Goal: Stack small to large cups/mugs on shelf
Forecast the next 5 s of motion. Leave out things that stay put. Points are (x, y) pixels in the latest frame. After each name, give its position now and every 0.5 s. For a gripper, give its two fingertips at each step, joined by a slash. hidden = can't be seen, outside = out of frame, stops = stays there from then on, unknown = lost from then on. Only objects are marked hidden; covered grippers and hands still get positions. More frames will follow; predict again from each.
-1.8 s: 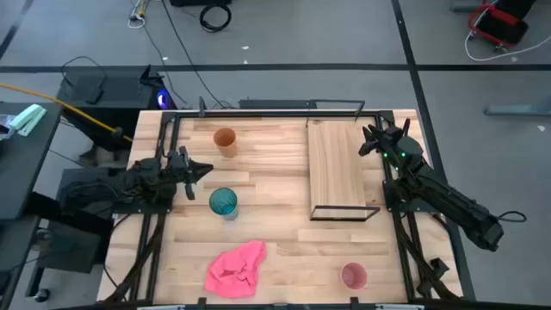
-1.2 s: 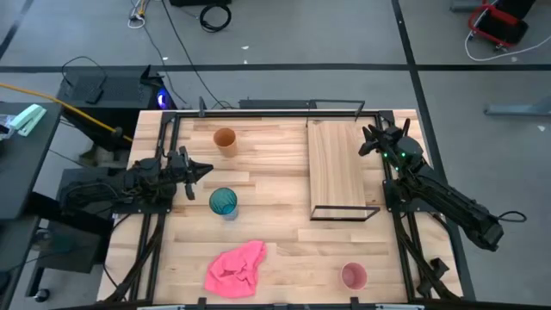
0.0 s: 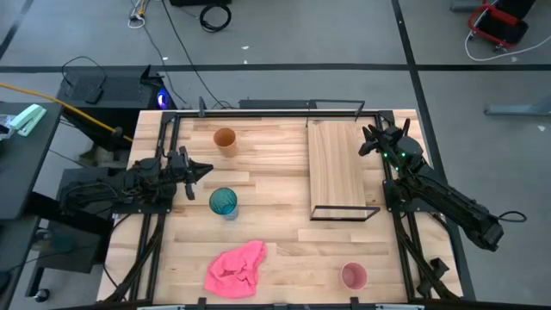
robot's left gripper: (213, 166)/(214, 167) (213, 165)/(214, 166) (208, 156)/(208, 157) (204, 150)/(204, 151) (201, 147)/(200, 147) (201, 147)/(200, 147) (201, 147)/(200, 147) (201, 147)/(200, 147) (194, 142)/(193, 143) (216, 139)/(217, 141) (228, 138)/(229, 139)
robot's right gripper: (363, 127)/(368, 125) (363, 127)/(368, 125) (363, 127)/(368, 125) (364, 126)/(368, 125) (377, 107)/(377, 110) (402, 97)/(401, 95) (397, 119)/(394, 116) (394, 169)/(394, 170) (409, 173)/(408, 173) (405, 169)/(403, 168) (403, 175)/(402, 175)

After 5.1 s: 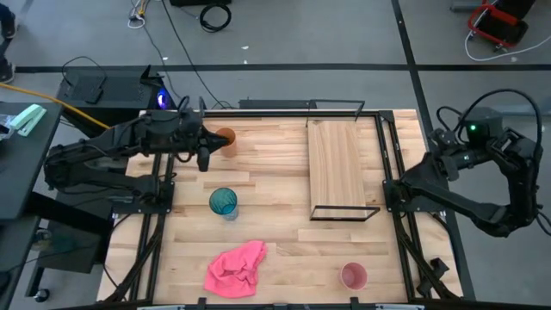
robot's right gripper: (403, 175)/(401, 173) (377, 146)/(375, 143) (365, 79)/(364, 73) (333, 148)/(327, 142) (360, 224)/(357, 219) (378, 259)/(379, 255) (365, 273)/(371, 269) (368, 267)/(374, 262) (361, 273)/(367, 268) (360, 274)/(366, 269) (358, 266)/(359, 265)

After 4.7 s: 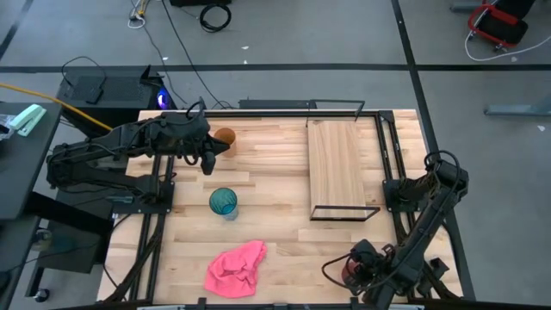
pink cup: (353, 275) (352, 269) (351, 264) (350, 242) (348, 196) (347, 150) (345, 122) (341, 123) (339, 125) stops
robot's right gripper: (360, 272)/(365, 268) (357, 264)/(357, 264) (360, 265)/(360, 265) (362, 236)/(362, 236) (361, 167)/(361, 167) (370, 124)/(370, 124) (357, 120)/(357, 120) (350, 119)/(350, 119) (347, 120)/(347, 120) stops

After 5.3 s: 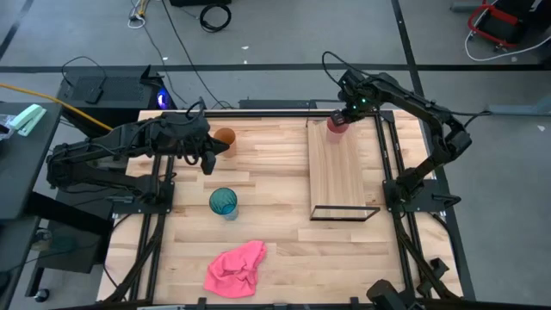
orange cup: (226, 143) (226, 143) (226, 143) (226, 143) (226, 143) (226, 143) (226, 143) (226, 143) (231, 142) (251, 131) (275, 141)
robot's left gripper: (229, 145)/(230, 145) (229, 145)/(230, 145) (229, 145)/(230, 145) (223, 140)/(224, 141) (211, 132)/(215, 134) (212, 134)/(219, 135) (213, 131)/(220, 133) (216, 134)/(222, 136) (224, 135)/(224, 136) (244, 122)/(244, 122) (270, 130)/(270, 130)
robot's right gripper: (344, 123)/(344, 123) (343, 122)/(344, 121) (342, 122)/(345, 121) (344, 115)/(349, 114) (353, 120)/(356, 118) (351, 134)/(354, 132) stops

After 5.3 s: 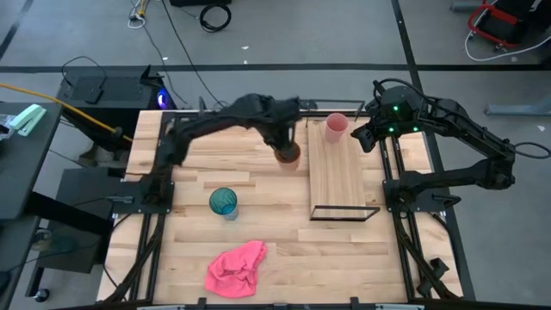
orange cup: (288, 157) (295, 158) (299, 160) (299, 164) stops
robot's left gripper: (282, 146)/(282, 146) (294, 154)/(294, 154) (293, 155)/(293, 155) (295, 154)/(295, 154) (294, 156)/(294, 156) (293, 154)/(296, 157) (296, 150)/(301, 155) (272, 137)/(276, 143) (250, 118)/(254, 122) (246, 110)/(250, 114) (234, 94)/(239, 98)
robot's right gripper: (350, 136)/(353, 133) (350, 136)/(353, 133) (350, 139)/(352, 136) (347, 143)/(350, 140) (346, 143)/(349, 140) (347, 143)/(349, 140) (345, 143)/(348, 140) (321, 147)/(325, 143) (311, 155)/(314, 152) (307, 158)/(310, 154) (305, 161)/(308, 157)

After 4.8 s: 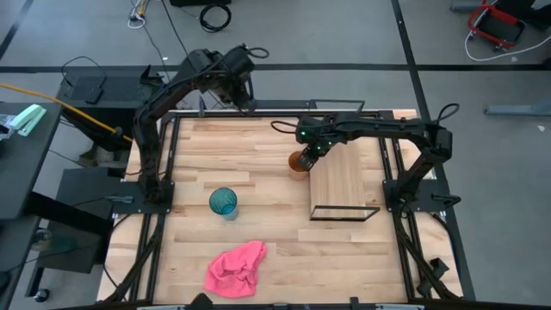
orange cup: (299, 166) (298, 166) (299, 168) (309, 154) (334, 144) (346, 151) (343, 159) stops
robot's left gripper: (238, 100)/(243, 104) (231, 88)/(236, 91) (233, 87)/(237, 89) (234, 87)/(238, 89) (234, 87)/(238, 90) (236, 86)/(239, 88) (240, 90)/(242, 92) stops
robot's right gripper: (306, 159)/(309, 155) (304, 160)/(307, 157) (305, 159)/(305, 158) (307, 151)/(307, 151) (339, 124)/(339, 124) (356, 144)/(356, 143) (348, 148)/(348, 148) (345, 149)/(345, 149) stops

